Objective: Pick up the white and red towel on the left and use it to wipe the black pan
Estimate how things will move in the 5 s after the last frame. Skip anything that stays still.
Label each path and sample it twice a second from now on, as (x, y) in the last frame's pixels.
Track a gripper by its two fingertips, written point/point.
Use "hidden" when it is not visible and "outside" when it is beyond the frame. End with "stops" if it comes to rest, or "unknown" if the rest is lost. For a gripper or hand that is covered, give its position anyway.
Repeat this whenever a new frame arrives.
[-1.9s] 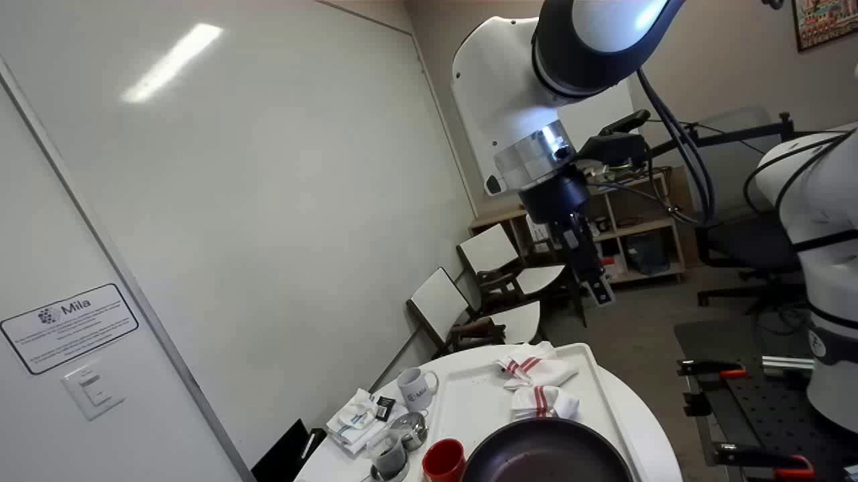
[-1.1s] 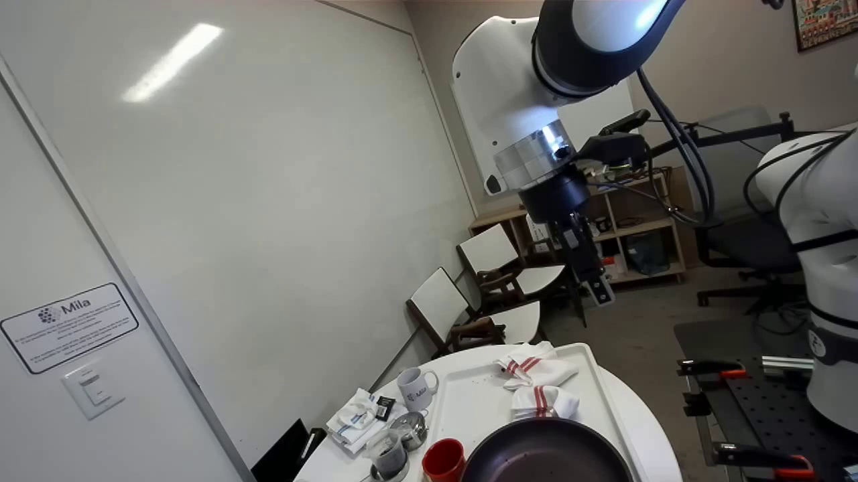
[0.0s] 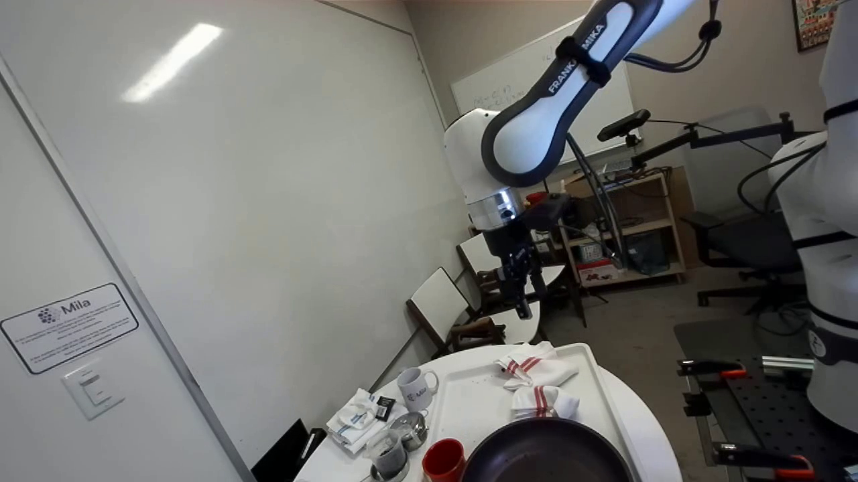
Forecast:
gripper: (540, 293)/(526, 317) (523, 310)/(499, 328) (529, 331)/(505, 350) (532, 337)/(509, 357) (532, 337)/(509, 356) (542, 355)/(519, 376) (548, 372)/(525, 394) (554, 380)/(530, 401) (559, 384)/(534, 405) (573, 391)/(548, 413) (565, 396)/(548, 411)

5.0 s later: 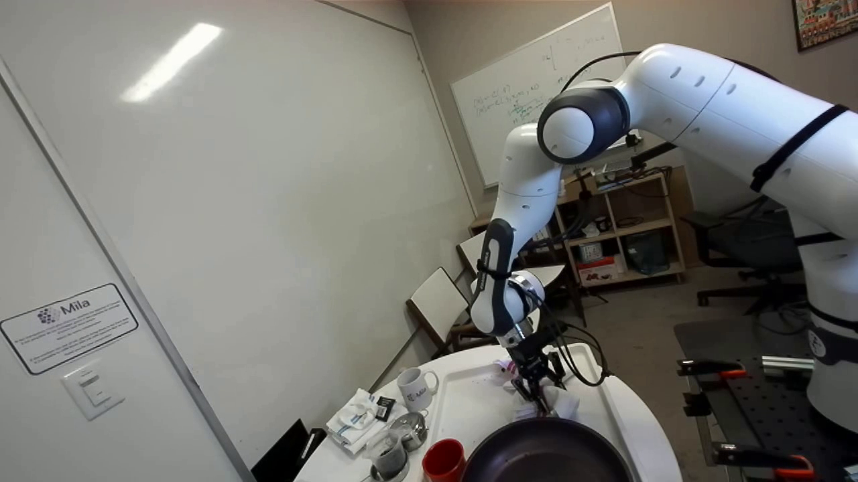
white towel with red stripes: (546, 404) (540, 387) (534, 370) (527, 354) (502, 365) (494, 394) (497, 423) (497, 444) hidden hidden (564, 477)
gripper: (565, 396)/(548, 411) (556, 402)/(552, 406) (549, 382)/(545, 385) (537, 346)/(533, 349) (511, 351)/(508, 354) (500, 382)/(498, 387) (506, 408)/(504, 413) (506, 428)/(504, 434) (501, 452)/(500, 459) outside outside

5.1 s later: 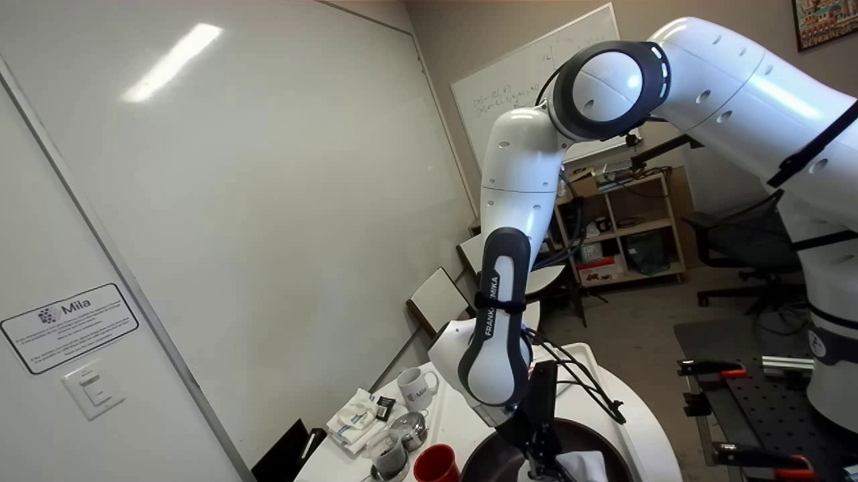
white towel with red stripes: (564, 477) (562, 452) (550, 455) (543, 467) (537, 480) (526, 479) (521, 478) (520, 478) hidden hidden (535, 467)
gripper: (572, 479)/outside (572, 440)/(571, 446) (560, 438)/(559, 444) (551, 466)/(551, 474) outside (533, 480)/outside (528, 480)/outside outside outside outside (541, 479)/outside

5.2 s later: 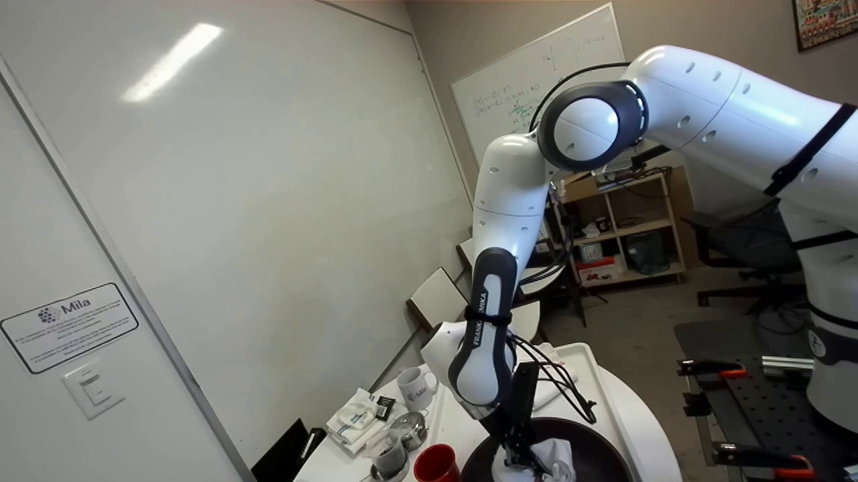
white towel with red stripes: (535, 467) (542, 455) (556, 473) hidden (583, 479) (582, 465) (571, 457) (551, 457) (528, 463) (511, 473) hidden
gripper: (545, 465)/(544, 471) (555, 447)/(554, 453) (565, 473)/(566, 480) outside outside (598, 464)/(599, 471) (582, 447)/(583, 455) (561, 442)/(562, 449) (540, 446)/(540, 454) (524, 468)/(524, 476) outside

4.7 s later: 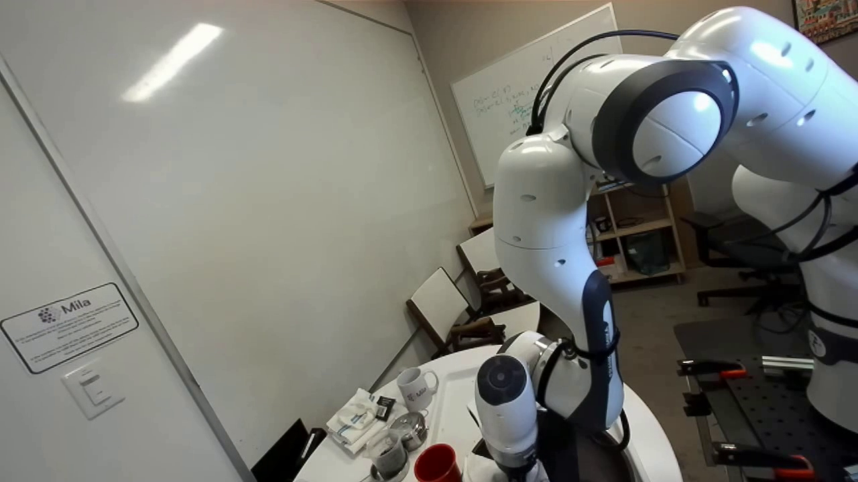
white towel with red stripes: (507, 478) hidden hidden (548, 473) (551, 435) (566, 398) (564, 392) (561, 392) (558, 396) stops
gripper: (518, 481)/outside outside outside (558, 474)/(560, 481) (557, 423)/(557, 429) (582, 378)/(581, 382) (584, 374)/(582, 378) (568, 389)/(565, 393) (566, 397)/(563, 400) (567, 394)/(554, 407) (570, 380)/(550, 401)

